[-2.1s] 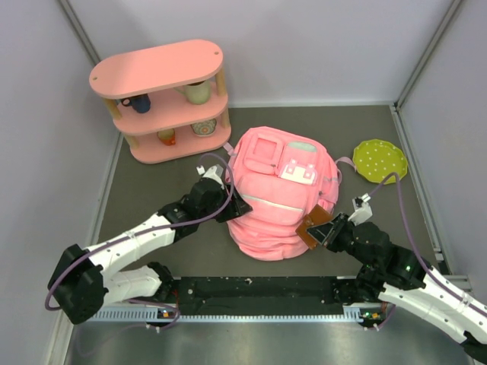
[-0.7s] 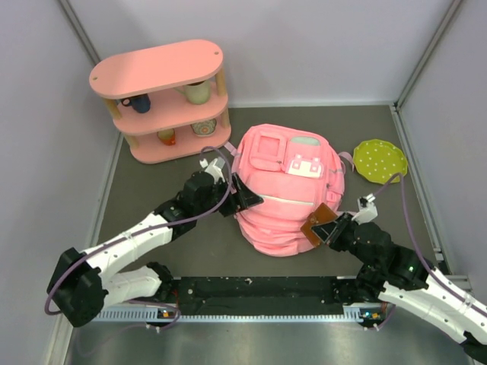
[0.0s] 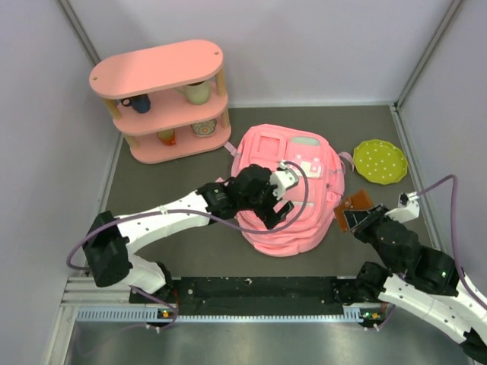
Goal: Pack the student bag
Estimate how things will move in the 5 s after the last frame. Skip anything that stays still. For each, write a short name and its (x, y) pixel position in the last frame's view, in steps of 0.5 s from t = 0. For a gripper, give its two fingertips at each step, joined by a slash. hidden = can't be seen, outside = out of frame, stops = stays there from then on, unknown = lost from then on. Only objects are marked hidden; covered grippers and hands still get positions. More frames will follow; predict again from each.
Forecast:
brown leather wallet: (355, 211) (353, 211) (352, 211) (352, 211) (351, 212) (350, 213) (347, 215) (336, 218) (322, 223) (308, 225) (298, 223)
robot's left gripper: (270, 196)/(284, 218) (274, 203)/(281, 220) (276, 208)/(281, 220) (280, 217)/(280, 217) (278, 207)/(283, 221) (277, 207)/(283, 223) (281, 214)/(281, 214) (280, 208)/(280, 208) (280, 207)/(280, 207) (279, 204)/(279, 204) (284, 198)/(284, 198)
robot's right gripper: (346, 211)/(347, 211) (345, 212)/(345, 213) (344, 212)/(345, 213) (343, 212)/(344, 213) (343, 212)/(344, 213) (341, 214)/(342, 215) (340, 214)/(341, 215) (328, 221)/(328, 222) (313, 223)/(314, 224) (302, 223)/(303, 223) (283, 232)/(283, 233)

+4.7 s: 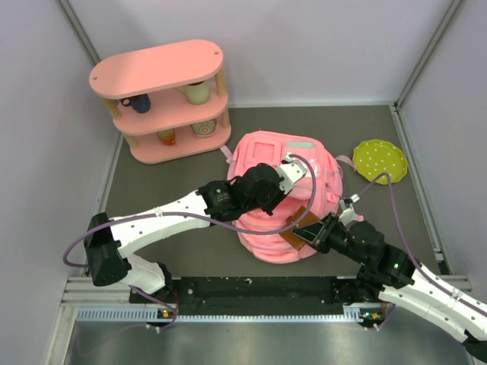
pink backpack: (285, 195) (284, 197) (283, 199) (275, 193) (274, 193) (272, 192) (272, 191) (273, 192) (274, 192) stops
brown leather wallet: (300, 228) (296, 219) (292, 210) (286, 201) (294, 201) hidden hidden hidden hidden hidden hidden
robot's left gripper: (281, 196)/(281, 196) (285, 201)/(285, 201) (290, 202)/(290, 202) (286, 193)/(286, 193) (286, 196)/(286, 196) (287, 198)/(287, 198) (285, 194)/(285, 194) (266, 194)/(286, 207) (230, 187)/(251, 188) (243, 196)/(252, 196) (249, 197)/(249, 197)
robot's right gripper: (292, 230)/(292, 231) (280, 227)/(280, 228) (286, 207)/(286, 208) (281, 189)/(284, 197) (294, 200)/(295, 202) (282, 197)/(282, 197) (281, 194)/(288, 203) (297, 217)/(305, 224) (272, 223)/(284, 226) (241, 221)/(253, 223) (237, 223)/(246, 227)

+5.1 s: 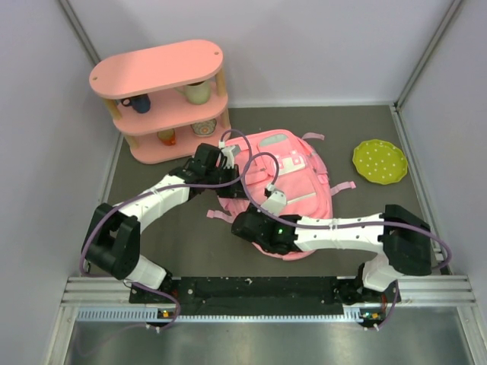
robot's right gripper: (239, 224)/(248, 227) (237, 219)/(245, 223) (244, 222)/(244, 222) (255, 228)/(255, 228) (285, 243)/(285, 243) (249, 226)/(256, 227) (233, 229)/(243, 233) (237, 225)/(244, 229) (243, 227)/(245, 228) (251, 225)/(251, 225) (279, 231)/(279, 231)

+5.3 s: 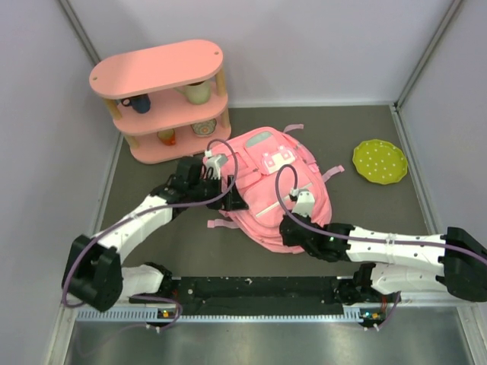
pink backpack: (270, 189) (270, 189) (270, 189) (257, 195) (251, 198) (251, 198) (252, 198) (247, 198) (244, 195) (248, 196) (257, 200)
robot's left gripper: (233, 205)/(247, 206) (232, 236)/(247, 229) (251, 216)/(253, 215) (228, 213)/(228, 213) (218, 219)/(224, 217) (224, 237)/(235, 230) (231, 234)/(235, 232) (218, 227)/(219, 227) (219, 224)/(220, 224) (222, 222)/(223, 222) (235, 224)/(236, 224)
robot's right gripper: (282, 230)/(282, 230) (279, 231)/(279, 231) (280, 232)/(280, 232) (285, 227)/(285, 227) (293, 222)/(293, 222) (287, 230)/(287, 230) (277, 239)/(277, 239) (283, 226)/(283, 226) (284, 210)/(284, 210) (286, 207)/(286, 207) (306, 211)/(319, 211)

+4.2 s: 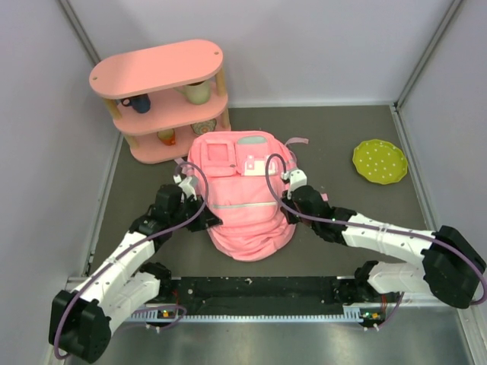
pink backpack: (243, 194) (252, 198) (260, 201) (264, 203) (264, 203) (264, 203) (265, 204) (266, 204) (266, 204) (273, 204) (273, 205)
robot's left gripper: (219, 223)/(220, 222) (231, 225)/(232, 225) (230, 226)/(231, 226) (230, 230)/(231, 230) (230, 231)/(232, 231) (231, 231)/(233, 230) (231, 236)/(247, 236) (203, 210)/(225, 207) (213, 195)/(233, 189) (233, 198)/(252, 193) (191, 182)/(215, 176)
robot's right gripper: (283, 206)/(283, 206) (297, 213)/(297, 213) (309, 206)/(328, 207) (296, 227)/(304, 231) (294, 231)/(299, 236) (302, 222)/(304, 223) (312, 193)/(325, 200) (305, 201)/(324, 210) (305, 194)/(324, 203) (308, 194)/(327, 203) (327, 170)/(352, 175)

